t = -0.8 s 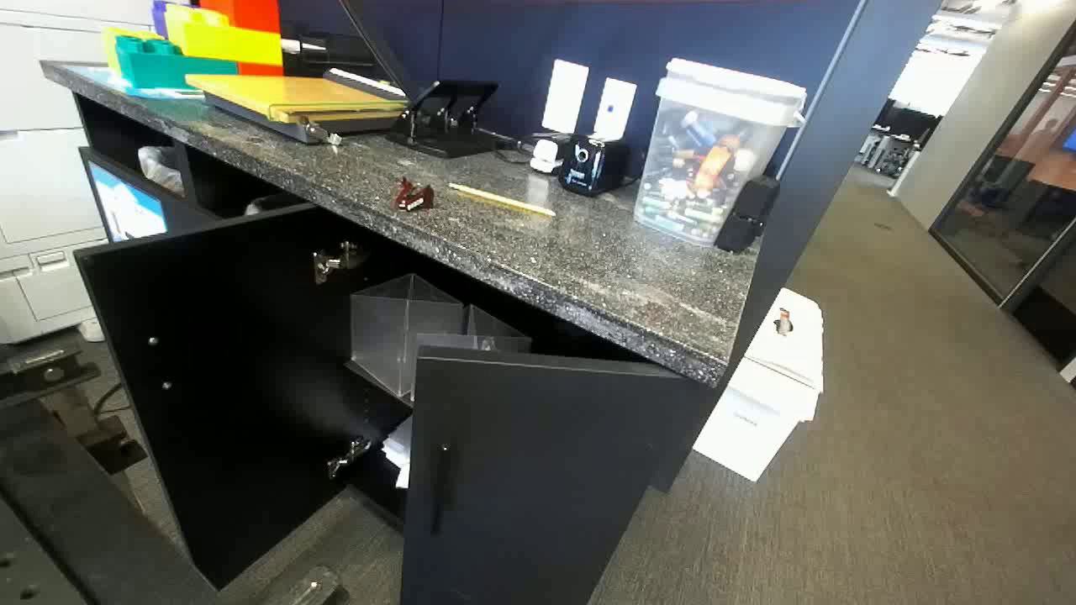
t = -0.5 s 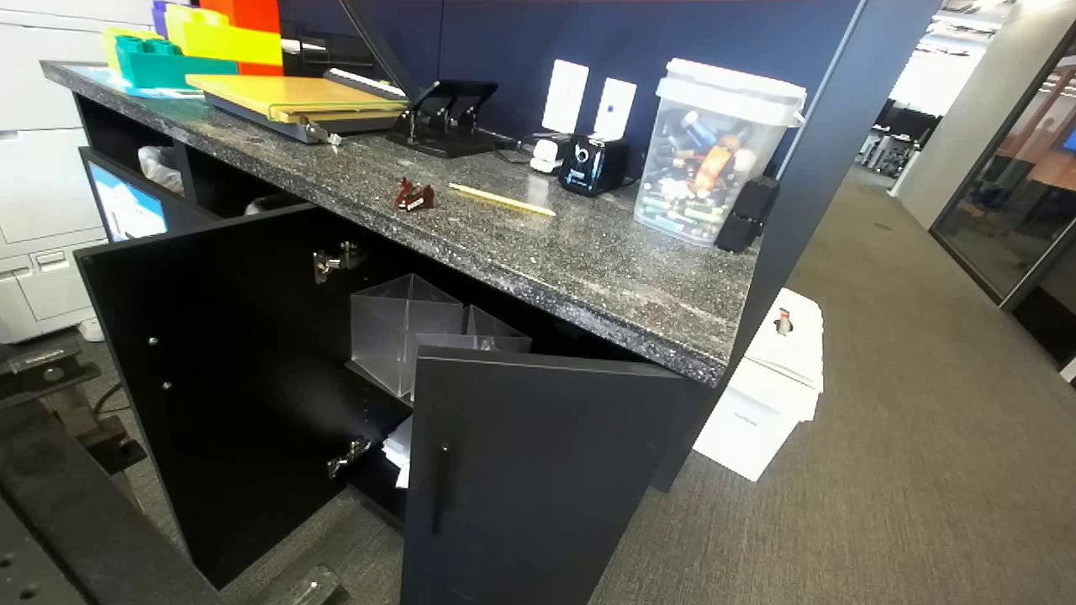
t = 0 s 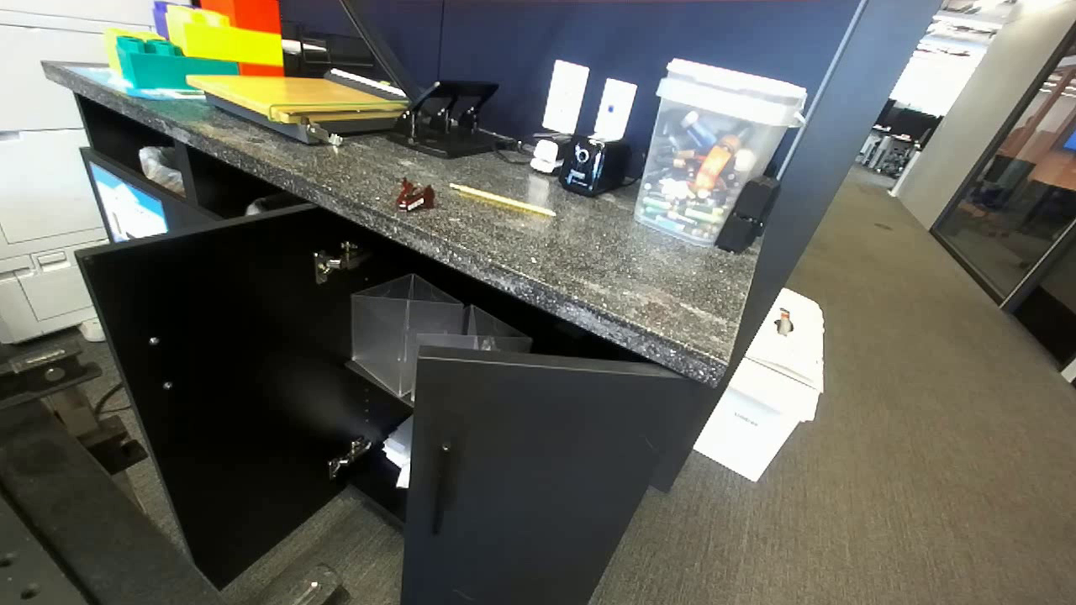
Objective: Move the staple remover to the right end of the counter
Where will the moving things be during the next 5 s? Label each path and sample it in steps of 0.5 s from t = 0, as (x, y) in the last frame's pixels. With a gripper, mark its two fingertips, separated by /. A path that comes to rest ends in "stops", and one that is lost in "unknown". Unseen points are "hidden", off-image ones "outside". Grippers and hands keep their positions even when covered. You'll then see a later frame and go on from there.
dark red staple remover: (415, 195) (415, 195) (415, 195) (415, 195) (415, 195) (426, 187) (437, 180) (479, 174) (583, 184) (656, 230) (663, 267)
gripper: outside outside (438, 117)/(387, 111) (441, 181)/(399, 171) (423, 195)/(384, 184) (428, 203)/(398, 194) (421, 200)/(409, 196) (493, 175)/(482, 170) (603, 197)/(595, 191) (689, 251)/(683, 244) (675, 292)/(673, 284)

